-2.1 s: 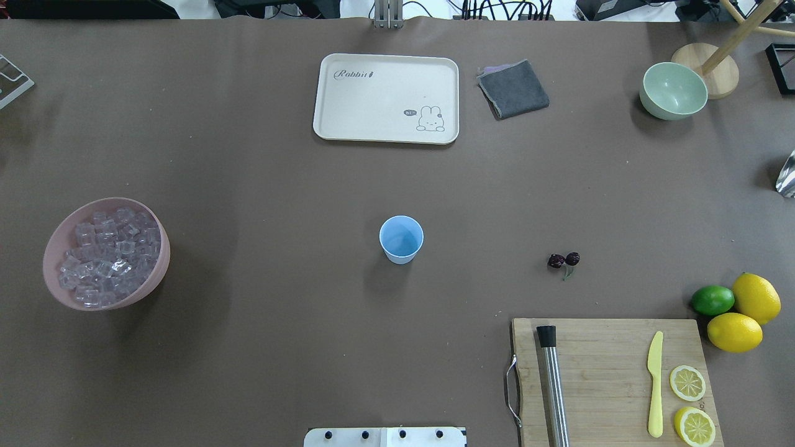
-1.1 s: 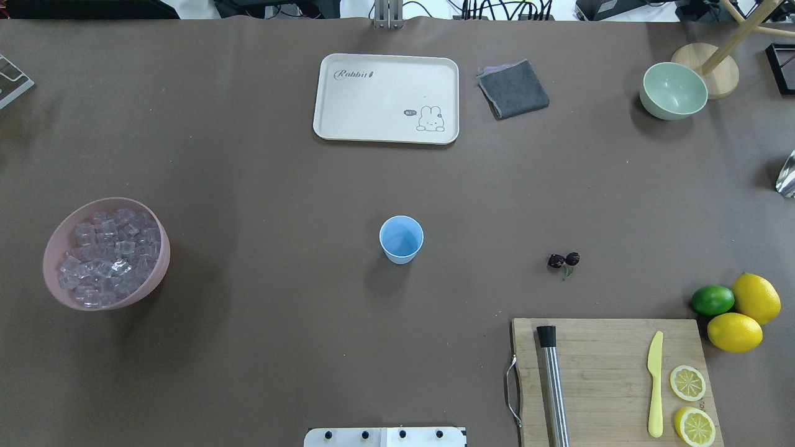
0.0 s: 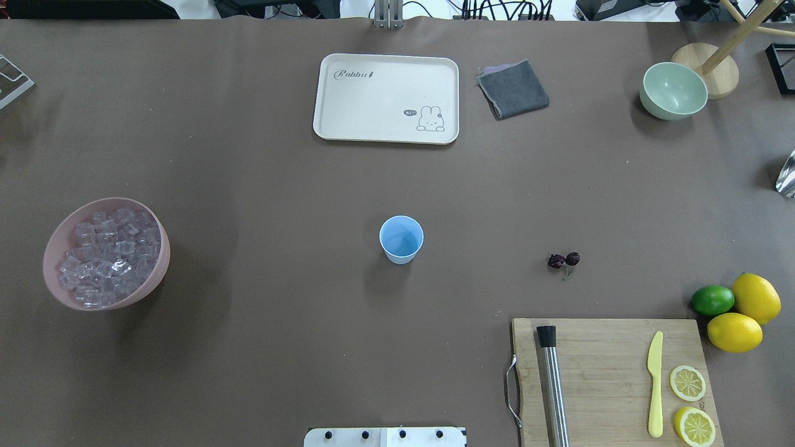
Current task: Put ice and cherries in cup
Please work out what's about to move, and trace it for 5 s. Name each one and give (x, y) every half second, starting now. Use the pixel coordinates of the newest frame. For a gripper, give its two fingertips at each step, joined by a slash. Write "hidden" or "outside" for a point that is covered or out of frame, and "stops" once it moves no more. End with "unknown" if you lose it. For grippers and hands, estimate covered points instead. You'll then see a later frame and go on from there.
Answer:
robot's left gripper: outside outside outside outside outside outside outside outside outside outside/(31, 142) (52, 175)/(97, 187)

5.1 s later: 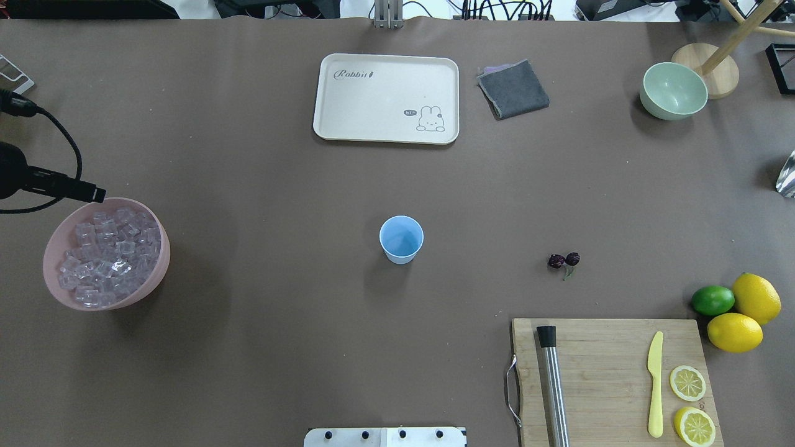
clear ice cube: (127, 248) (127, 248) (127, 248) (127, 248) (127, 248) (127, 248) (127, 248) (128, 250) (128, 246) (135, 220) (234, 191)
robot's left gripper: (57, 183)/(102, 195) (69, 204)/(114, 215) (89, 222)/(134, 232) (96, 233)/(139, 244) (109, 237)/(137, 245) (110, 240)/(135, 246) (115, 243)/(135, 248) (122, 246)/(135, 250) (115, 243)/(129, 247) (125, 211)/(138, 215) (239, 180)/(253, 179)

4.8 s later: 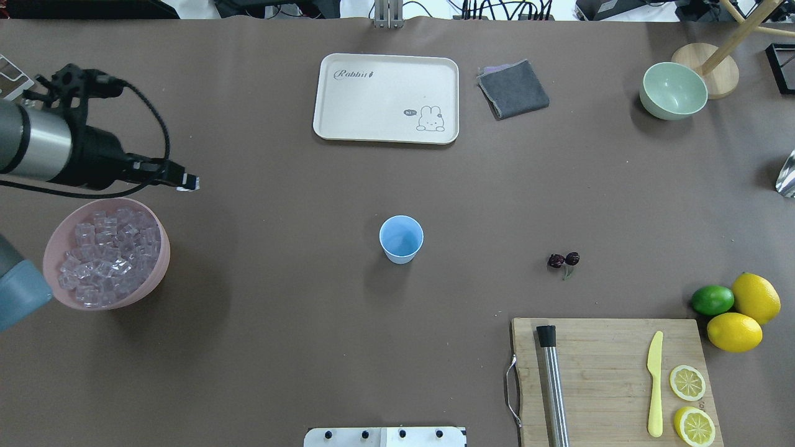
clear ice cube: (189, 185) (336, 205) (371, 215) (392, 223) (402, 233) (396, 246) stops
robot's left gripper: (197, 180)/(210, 180) (332, 202)/(347, 201) (378, 221)/(393, 219) (385, 219)/(399, 218) (401, 223)/(415, 221) (386, 219)/(426, 215) (341, 200)/(389, 197) (197, 168)/(248, 171) (60, 181)/(113, 194) (64, 200)/(116, 212) (95, 220)/(144, 231)

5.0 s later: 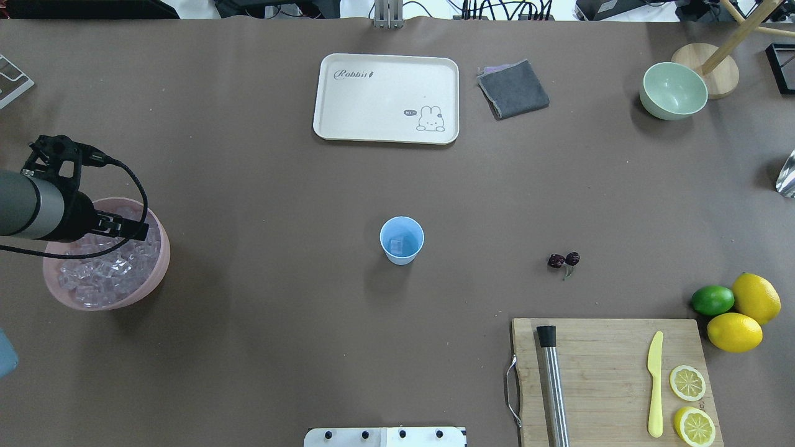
robot's left gripper: (95, 219)/(144, 230) (94, 238)/(142, 250) (101, 249)/(145, 261) (108, 264)/(147, 279) (106, 270)/(141, 285) (110, 254)/(146, 267) (111, 252)/(147, 265) (111, 256)/(147, 268) (110, 257)/(147, 270) (111, 259)/(147, 272) (118, 261)/(145, 271)

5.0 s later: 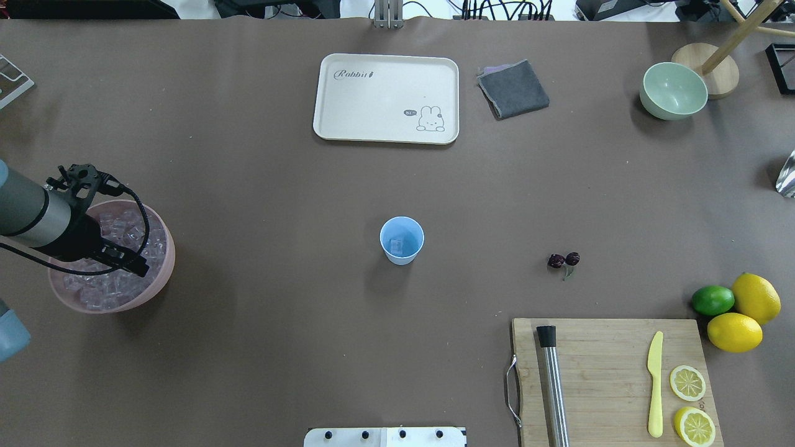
clear ice cube: (142, 271) (132, 259) (123, 246) (119, 227) (149, 182) (277, 161) (359, 195) (421, 219) (417, 221) (408, 239) (406, 242)
robot's left gripper: (117, 261)/(145, 271) (128, 264)/(139, 268) (126, 260)/(137, 263) (110, 214)/(121, 218) (170, 149)/(182, 151) (289, 162)/(302, 162) (384, 213)/(398, 213) (404, 217)/(417, 217) (398, 219)/(410, 219) (386, 220)/(409, 220) (349, 211)/(399, 211)

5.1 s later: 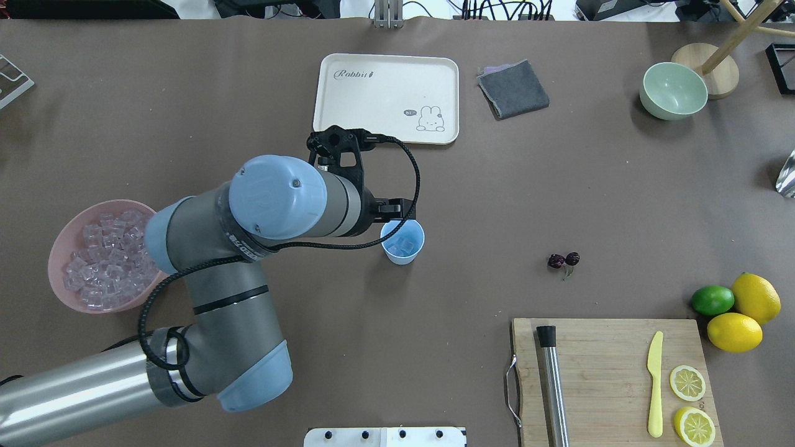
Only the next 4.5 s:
robot's left gripper: (330, 201)/(382, 202) (196, 161)/(253, 168) (114, 173)/(173, 182) (57, 204)/(117, 211) (55, 228)/(109, 227) (80, 244)/(128, 241) (102, 248)/(145, 245) (101, 260)/(142, 258) (103, 279)/(136, 279) (100, 282)/(133, 281)

